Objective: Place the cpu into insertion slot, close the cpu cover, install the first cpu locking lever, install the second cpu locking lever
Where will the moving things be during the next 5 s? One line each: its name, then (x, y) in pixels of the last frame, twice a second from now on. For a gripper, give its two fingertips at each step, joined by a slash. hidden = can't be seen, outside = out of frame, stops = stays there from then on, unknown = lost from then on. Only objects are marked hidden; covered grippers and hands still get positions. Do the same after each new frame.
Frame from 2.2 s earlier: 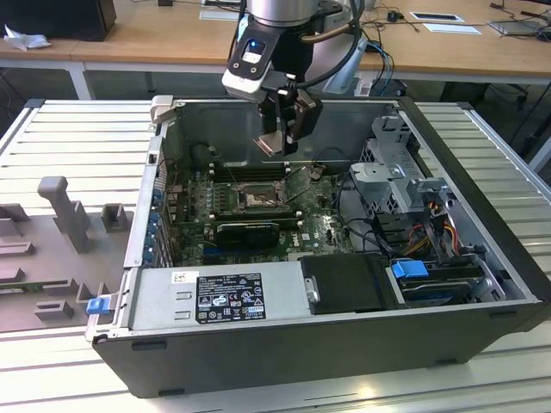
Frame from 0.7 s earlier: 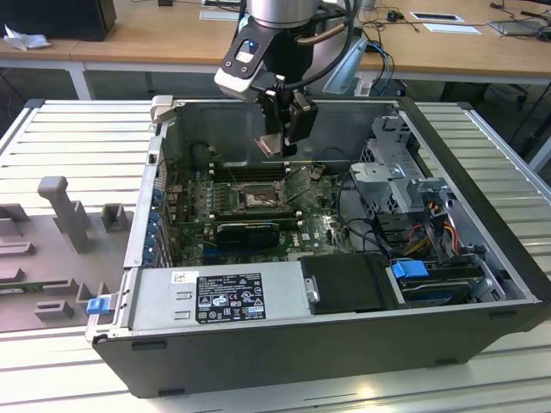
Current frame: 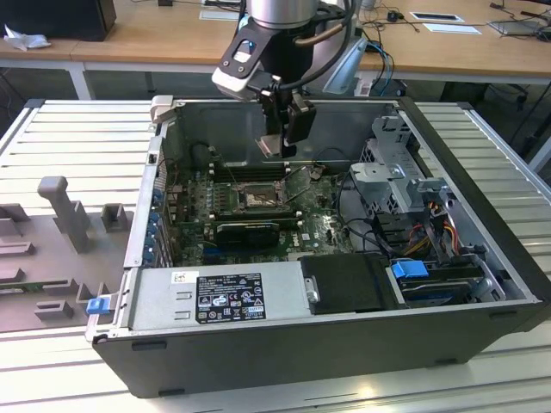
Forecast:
gripper: (287, 157)/(274, 139) (286, 158)/(275, 139) (286, 158)/(276, 140) (285, 159)/(276, 140) (285, 160)/(277, 141) (285, 160)/(278, 141) (284, 161)/(279, 142) (283, 163)/(280, 144) (283, 165)/(279, 146) stops

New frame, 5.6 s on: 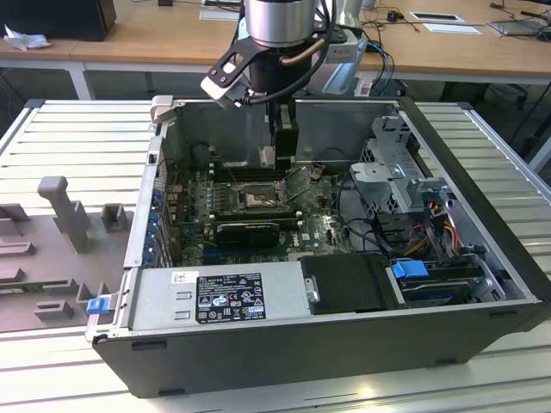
silver CPU chip: (275, 157) (275, 159) (275, 162) (275, 164) (275, 166) (274, 169) (273, 173) (272, 178) (270, 179) stops
gripper: (282, 170)/(279, 151) (282, 172)/(279, 153) (282, 174)/(279, 155) (282, 177)/(278, 158) (281, 179)/(278, 160) (279, 183)/(276, 163) (278, 187)/(275, 168) (277, 192)/(274, 172) (276, 192)/(273, 173) stops

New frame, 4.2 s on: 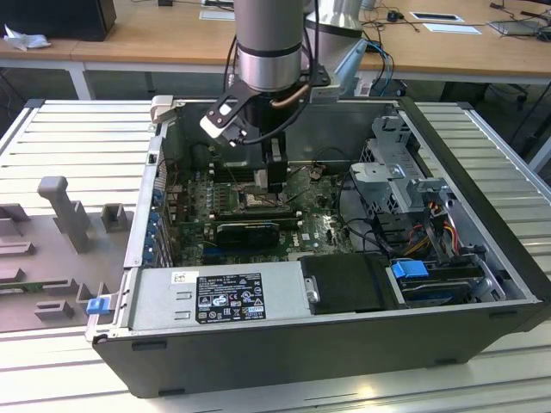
silver CPU chip: (269, 180) (268, 181) (268, 182) (268, 183) (268, 184) (267, 184) (267, 184) (266, 183) (263, 187) (261, 191) (260, 194)
gripper: (274, 193)/(272, 174) (273, 193)/(270, 174) (273, 195)/(270, 176) (273, 196)/(270, 177) (272, 197)/(270, 178) (272, 198)/(269, 179) (271, 195)/(269, 176) (270, 196)/(267, 177) (264, 200)/(262, 182) (264, 202)/(262, 184) (264, 206)/(262, 188)

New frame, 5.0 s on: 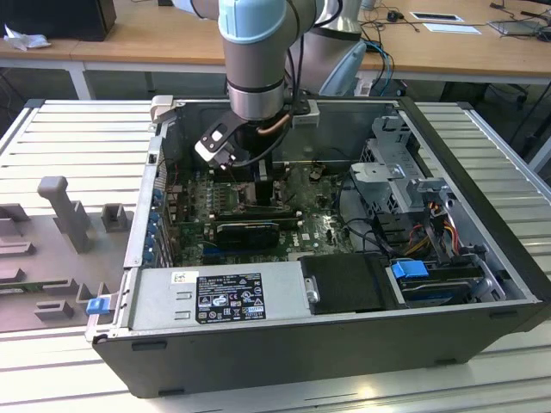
gripper: (264, 206)/(262, 188) (264, 206)/(262, 188) (264, 206)/(262, 188) (264, 207)/(262, 189) (264, 208)/(262, 190) (264, 208)/(262, 190) (264, 209)/(262, 188) (264, 208)/(262, 187) (264, 206)/(262, 186) (264, 200)/(262, 182) (264, 194)/(263, 188)

